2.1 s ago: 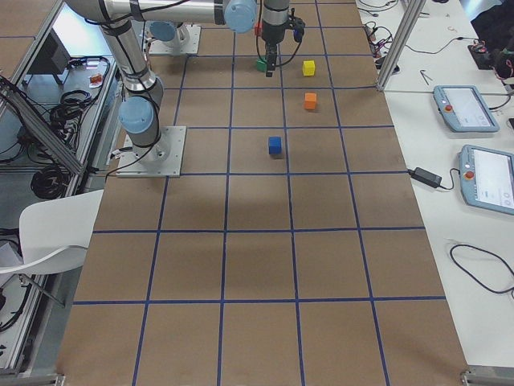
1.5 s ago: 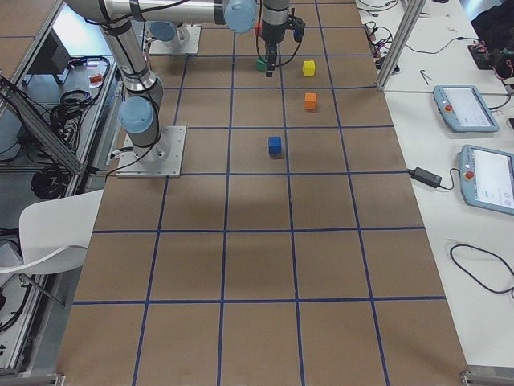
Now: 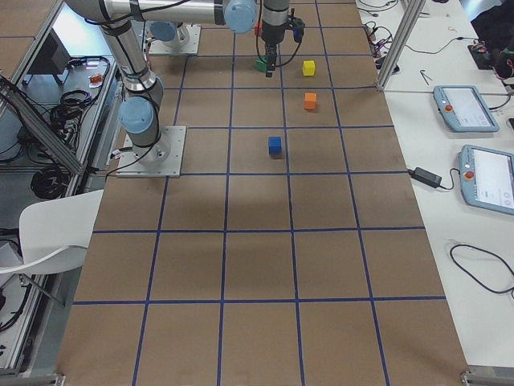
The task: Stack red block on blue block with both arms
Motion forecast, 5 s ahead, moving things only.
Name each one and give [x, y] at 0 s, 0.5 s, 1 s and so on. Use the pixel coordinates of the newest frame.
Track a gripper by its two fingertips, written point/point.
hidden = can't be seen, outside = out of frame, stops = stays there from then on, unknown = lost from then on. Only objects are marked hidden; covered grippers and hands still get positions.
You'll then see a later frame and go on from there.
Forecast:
red block: [261, 29] [261, 29] [261, 29] [261, 29] hidden hidden hidden hidden hidden [289, 62] [287, 76]
robot's left gripper: outside outside outside/[263, 6] [264, 13]/[259, 21] [262, 21]/[256, 29] [261, 26]/[257, 33] [266, 25]/[262, 31] [277, 27]/[275, 33] [289, 42]/[289, 48] [286, 64]/[285, 71] [286, 74]/[285, 81]

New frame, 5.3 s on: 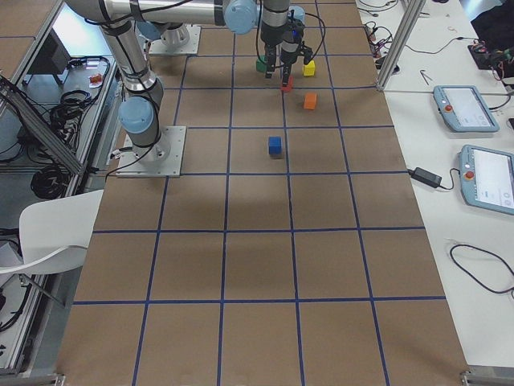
robot's left gripper: [287, 76]/[285, 84] [290, 61]/[290, 73] [294, 18]/[292, 28] outside outside outside stops
robot's right gripper: [267, 62]/[268, 78] [267, 62]/[268, 78] [268, 62]/[269, 78] [279, 65]/[280, 80] [294, 59]/[295, 73] [297, 64]/[296, 77] [293, 66]/[290, 80] [288, 73]/[285, 85] [286, 76]/[284, 88] [285, 79]/[284, 86] [289, 69]/[287, 77]

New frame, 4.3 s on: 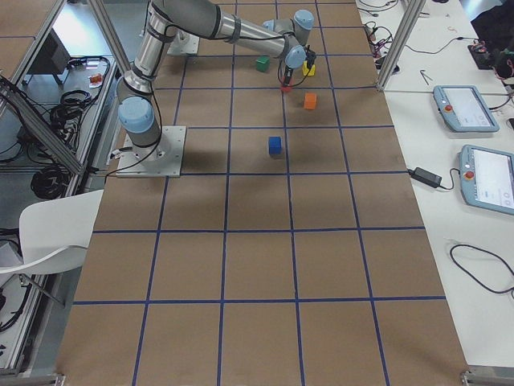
red block: [287, 84] [288, 81] [289, 78] [287, 92] [283, 111] [280, 126] [278, 133] [276, 136] stops
robot's right gripper: [286, 79]/[284, 87] [288, 73]/[287, 81] [289, 68]/[287, 76] [287, 81]/[287, 90] [281, 104]/[282, 113] [279, 123]/[280, 133] [277, 130]/[278, 140] [275, 130]/[276, 140] stops

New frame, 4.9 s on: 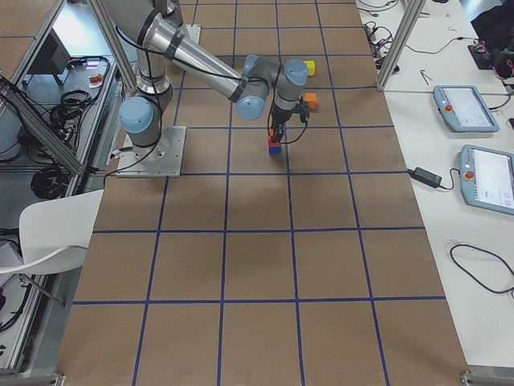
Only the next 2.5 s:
robot's right gripper: [273, 131]/[274, 142] [275, 124]/[276, 141] [282, 96]/[283, 113] [283, 64]/[286, 80] [280, 56]/[282, 72] [275, 55]/[277, 71]

